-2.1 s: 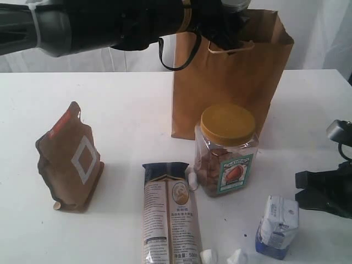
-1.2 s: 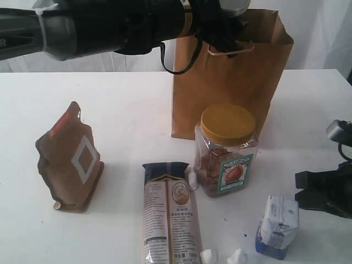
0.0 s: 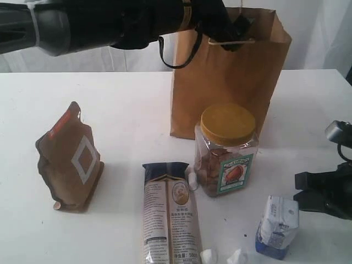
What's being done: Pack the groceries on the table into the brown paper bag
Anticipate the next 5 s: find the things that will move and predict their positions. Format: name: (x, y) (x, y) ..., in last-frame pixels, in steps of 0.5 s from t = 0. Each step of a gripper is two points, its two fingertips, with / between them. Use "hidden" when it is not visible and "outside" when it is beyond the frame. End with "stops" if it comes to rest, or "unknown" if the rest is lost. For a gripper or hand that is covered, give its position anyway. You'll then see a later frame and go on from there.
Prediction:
clear nut jar with yellow lid: (226, 150) (226, 150) (226, 150) (226, 150) (226, 150) (226, 150) (222, 149) (215, 146) stops
robot's right gripper: (297, 204)/(297, 204) (297, 202)/(297, 202) (301, 174)/(301, 174) (308, 141)/(308, 141) (273, 145)/(274, 145) (227, 153)/(268, 137) (217, 169)/(255, 148) (207, 169)/(244, 144) (218, 137)/(264, 121) (240, 130)/(293, 109) outside/(275, 219)

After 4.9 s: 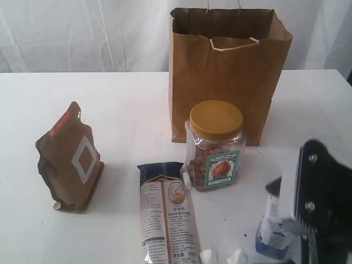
clear nut jar with yellow lid: (215, 145) (215, 145) (215, 145) (215, 145) (215, 145) (215, 145) (215, 145) (222, 144) (224, 144) (227, 142) (229, 140)
robot's left gripper: outside outside outside outside outside outside/(1, 150) (1, 148)/(4, 149) (2, 148)/(4, 149) (3, 151)/(5, 152) (3, 151)/(5, 152) (6, 148)/(8, 149)
robot's right gripper: (252, 258)/(270, 186) outside/(276, 229) (247, 197)/(291, 157) (264, 158)/(281, 149) (258, 127)/(258, 127) (198, 90)/(198, 90) (173, 117)/(173, 117) (216, 145)/(216, 145) (173, 142)/(173, 142) (223, 164)/(223, 164) (241, 141)/(242, 141)

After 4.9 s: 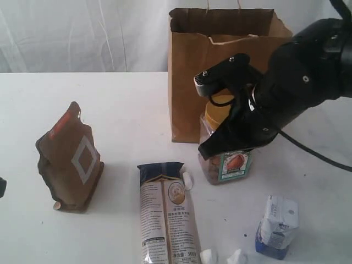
clear nut jar with yellow lid: (228, 140) (229, 140) (229, 140) (229, 140) (229, 140) (229, 140) (229, 140) (229, 140) (229, 140) (234, 147) (240, 157)
brown pouch with white square: (70, 157) (70, 157) (70, 157) (84, 150) (82, 144) (81, 145) (78, 141) (75, 137) stops
robot's left gripper: (3, 151)/(5, 153) (69, 109)/(71, 110) (130, 114)/(132, 115) (151, 132)/(151, 133) (154, 137)/(154, 139) (177, 132)/(178, 134) (191, 125)/(192, 126) (225, 121)/(226, 122) (229, 110)/(230, 111) (234, 112)/(235, 113) (245, 150)/(245, 152)
robot's right gripper: (234, 144)/(234, 144) (299, 133)/(299, 133) (318, 162)/(318, 162) (281, 163)/(281, 163) (292, 144)/(292, 144) (286, 136)/(286, 136) (282, 131)/(282, 131) (275, 135)/(275, 135) (276, 139)/(276, 139) (276, 143)/(276, 143) (276, 143)/(276, 143)

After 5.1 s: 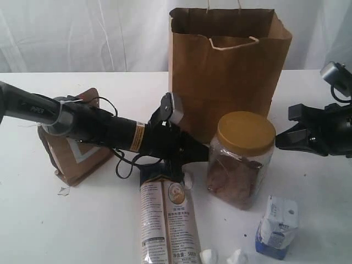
clear nut jar with yellow lid: (241, 160) (242, 162) (242, 163) (245, 165) (250, 167) (260, 169) (260, 169) (257, 168) (254, 178) (251, 182) (252, 182)
small white and blue packet: (277, 227) (277, 227) (277, 227) (277, 227) (277, 227) (277, 227) (277, 227) (277, 227) (278, 230) (274, 233) (263, 236)
robot's left gripper: (244, 157)/(245, 159) (250, 141)/(250, 142) (244, 165)/(244, 167) (238, 158)/(238, 159) (249, 160)/(249, 162) (255, 185)/(255, 186) (241, 154)/(241, 155) (261, 122)/(262, 123) (278, 163)/(278, 164) (277, 167)/(278, 168) (277, 169)/(278, 170)
robot's right gripper: (276, 143)/(276, 143) (275, 144)/(275, 144) (276, 144)/(276, 144) (304, 135)/(304, 135) (283, 168)/(283, 168) (293, 158)/(293, 158) (301, 180)/(301, 180) (290, 180)/(290, 180) (295, 174)/(295, 174) (293, 179)/(294, 179) (289, 227)/(289, 227)

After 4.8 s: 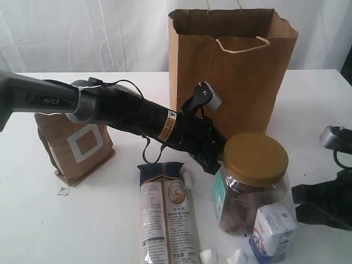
clear nut jar with yellow lid: (251, 183) (255, 181) (274, 176) (268, 149) stops
small white and blue packet: (273, 233) (244, 240) (227, 245) stops
robot's left gripper: (277, 169)/(278, 170) (277, 169)/(278, 171) (282, 176)/(283, 178) (311, 215)/(311, 217) (276, 181)/(277, 183) (210, 131)/(211, 133) (85, 64)/(88, 64) (5, 89)/(8, 89) outside outside outside
robot's right gripper: (301, 215)/(301, 215) (272, 220)/(272, 220) (298, 194)/(298, 194) (304, 166)/(304, 166) (318, 152)/(318, 152) (269, 205)/(317, 203) (290, 180)/(346, 173) (264, 178)/(312, 170) (286, 122)/(343, 97) (349, 77)/outside outside

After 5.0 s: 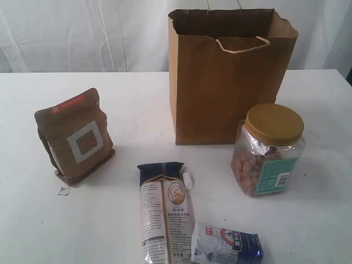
clear nut jar with yellow lid: (268, 150) (268, 150) (268, 150) (263, 146) (266, 143) (268, 141) (269, 137) (258, 144) (251, 151) (253, 135) (282, 86)
robot's right gripper: outside (304, 150)/outside (301, 132)/outside (261, 163)/(313, 166) (242, 178)/(292, 176) (252, 169)/(302, 161) (253, 163)/(297, 153) (243, 167)/(283, 160) (236, 164)/(277, 156) (238, 156)/(279, 148) (268, 95)/(318, 88)

